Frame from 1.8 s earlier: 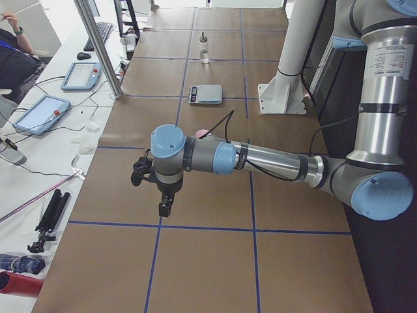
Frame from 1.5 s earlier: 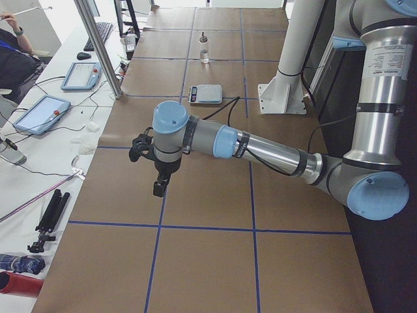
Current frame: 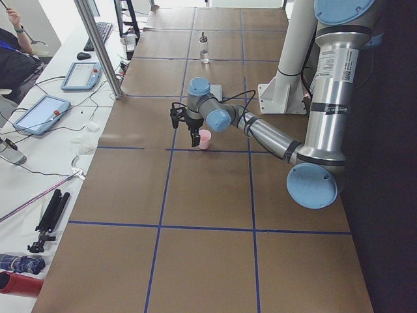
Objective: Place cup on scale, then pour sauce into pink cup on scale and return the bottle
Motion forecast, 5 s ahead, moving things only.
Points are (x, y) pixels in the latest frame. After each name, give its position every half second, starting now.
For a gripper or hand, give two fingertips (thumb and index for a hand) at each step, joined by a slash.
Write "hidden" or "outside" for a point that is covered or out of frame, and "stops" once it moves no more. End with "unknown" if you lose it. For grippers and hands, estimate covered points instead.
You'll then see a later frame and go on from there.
pink cup: (203, 139) (203, 139) (203, 139) (203, 139) (203, 139) (203, 129) (203, 118) (203, 106) (205, 94) (208, 82) (209, 83)
robot's left gripper: (194, 146)/(191, 131) (202, 146)/(200, 132) (203, 148)/(201, 134) (205, 148)/(204, 135) (207, 150)/(205, 137) (206, 147)/(206, 140) (207, 139)/(207, 138) (206, 113)/(206, 112) (208, 88)/(208, 88) (213, 85)/(212, 84) (213, 85)/(213, 84)
robot's right gripper: (206, 2)/outside (206, 2)/outside (206, 2)/outside (206, 2)/outside (206, 2)/outside (205, 2)/outside (205, 1)/outside outside (200, 3)/outside stops

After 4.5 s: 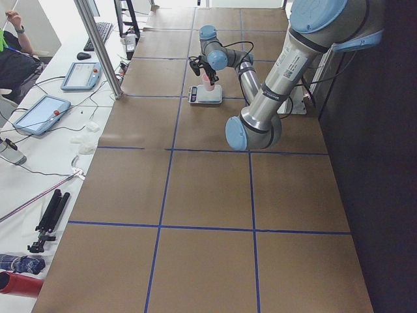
robot's left gripper: (213, 85)/(212, 84) (213, 85)/(213, 84) (213, 86)/(213, 86) (213, 87)/(213, 87) (213, 89)/(211, 86) (214, 90)/(208, 81) (215, 87)/(210, 75) (207, 92)/(203, 79) (198, 100)/(196, 86) (196, 107)/(196, 94) (186, 126)/(190, 112)
robot's right gripper: (199, 6)/(199, 1) (199, 5)/(199, 1) (199, 5)/(199, 1) (199, 5)/(199, 1) (199, 5)/(199, 1) (199, 5)/(199, 0) (200, 3)/outside (208, 11)/(209, 6) (219, 24)/(220, 18) (219, 33)/(220, 27) (217, 42)/(217, 35)

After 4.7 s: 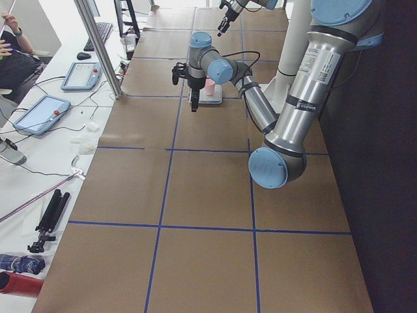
clear glass sauce bottle: hidden (204, 50) (204, 50) (204, 50) (204, 50) (204, 50) (204, 49) (202, 47) (200, 44) (197, 37) (196, 38)
robot's left gripper: (194, 112)/(195, 98) (182, 132)/(187, 119) (172, 145)/(179, 132) (160, 156)/(169, 143) (158, 157)/(167, 144) (157, 156)/(166, 143) (157, 156)/(166, 143) (156, 155)/(166, 142) (156, 155)/(166, 141) (156, 154)/(165, 141) (153, 157)/(164, 143)
robot's right gripper: (218, 36)/(218, 30) (217, 43)/(216, 36) (215, 49)/(214, 41) (213, 51)/(212, 43) (208, 53)/(207, 44) (205, 55)/(204, 46) (203, 55)/(202, 46) (201, 55)/(201, 48) (197, 49)/(195, 43) (195, 42)/(193, 35) (193, 50)/(191, 41)

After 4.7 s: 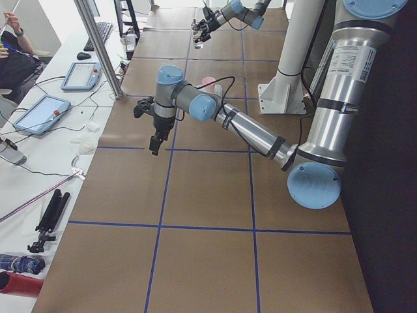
clear glass sauce bottle: (197, 35) (196, 39) (195, 43) (195, 46) (197, 49) (198, 52) (200, 54) (201, 56) stops
human hand (with wristwatch) on the right: (7, 18)/(4, 14) (10, 28)/(6, 24) (12, 37)/(8, 35) (13, 44)/(8, 42) (9, 41)/(5, 39) (5, 38)/(2, 36) outside outside outside (4, 34)/(1, 30) (8, 33)/(4, 29)
human hand on the left: (3, 44)/(8, 50) (6, 42)/(12, 48) (9, 41)/(16, 46) (11, 39)/(19, 44) outside outside outside outside outside (13, 48)/(18, 54) (13, 49)/(18, 56)
robot's left gripper: (155, 154)/(165, 141) (150, 161)/(162, 148) (149, 192)/(162, 174) (151, 208)/(161, 187) (159, 230)/(167, 207) (161, 238)/(169, 214) stops
robot's right gripper: (195, 42)/(193, 35) (192, 53)/(190, 44) (191, 54)/(188, 44) (193, 54)/(190, 44) (196, 55)/(194, 44) (197, 58)/(196, 47) stops

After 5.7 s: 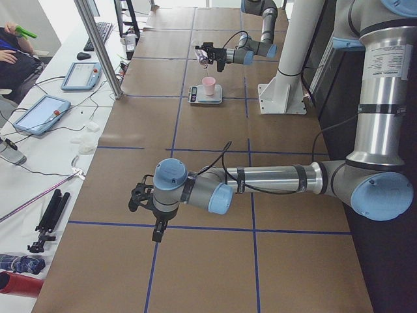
clear glass sauce bottle: (203, 57) (204, 57) (204, 56) (203, 55) (202, 53) (201, 51) (198, 49) (196, 46) stops
human hand (with wristwatch) on the right: (14, 31)/(8, 27) (17, 42)/(11, 41) (22, 49)/(19, 50) (29, 55)/(29, 58) (35, 61)/(39, 65) (38, 63)/(43, 68) stops
human hand on the left: (14, 52)/(18, 58) outside outside outside (37, 69)/(42, 72) stops
robot's left gripper: (159, 237)/(167, 213) (159, 237)/(167, 213) (159, 236)/(167, 213) (159, 236)/(167, 213) (159, 235)/(167, 212) (158, 235)/(166, 212) (157, 233)/(165, 210) (155, 230)/(164, 207) stops
robot's right gripper: (196, 56)/(195, 48) (197, 57)/(196, 48) (199, 57)/(199, 49) (200, 58)/(199, 49) (201, 58)/(199, 48) (201, 59)/(199, 48) (197, 55)/(196, 45) (193, 50)/(193, 42) stops

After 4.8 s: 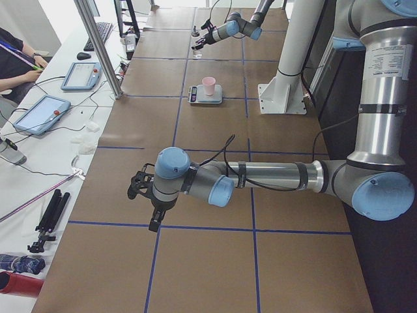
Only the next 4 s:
clear glass sauce bottle: (196, 44) (199, 45) (201, 46) (203, 48) stops
robot's right gripper: (192, 48)/(196, 43) (194, 49)/(197, 44) (197, 51)/(201, 46) (199, 51)/(202, 46) stops

